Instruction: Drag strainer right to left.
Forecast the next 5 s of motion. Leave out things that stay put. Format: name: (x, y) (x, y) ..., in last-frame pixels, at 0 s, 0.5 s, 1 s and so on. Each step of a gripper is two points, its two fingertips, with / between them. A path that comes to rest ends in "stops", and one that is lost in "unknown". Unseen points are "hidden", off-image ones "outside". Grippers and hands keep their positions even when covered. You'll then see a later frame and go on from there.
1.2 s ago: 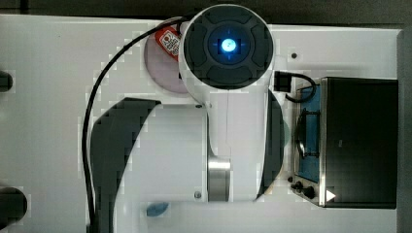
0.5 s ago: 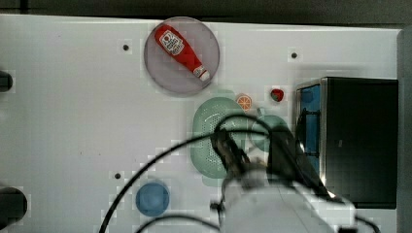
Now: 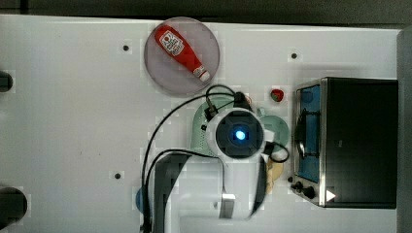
green oval strainer: (219, 138) (219, 138) (215, 137) (206, 137) (201, 134) (192, 136) (177, 139) (161, 143) (144, 147) (126, 148) (102, 146)
gripper: (229, 150)/(213, 120) (212, 161)/(207, 135) (200, 147)/(198, 122) (196, 154)/(193, 129) (184, 149)/(180, 123) (173, 150)/(171, 124) (158, 158)/(158, 132) (132, 162)/(131, 135) (121, 160)/(122, 134) (100, 154)/(102, 128) (75, 157)/(77, 130)

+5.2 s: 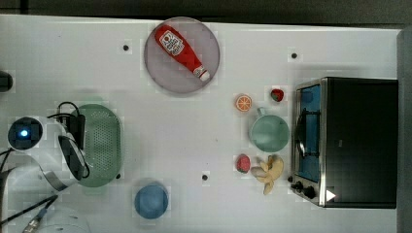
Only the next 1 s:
green oval strainer: (93, 145) (77, 142) (79, 141)
gripper: (72, 156)/(74, 129) (57, 154)/(59, 127) (87, 161)/(81, 133)

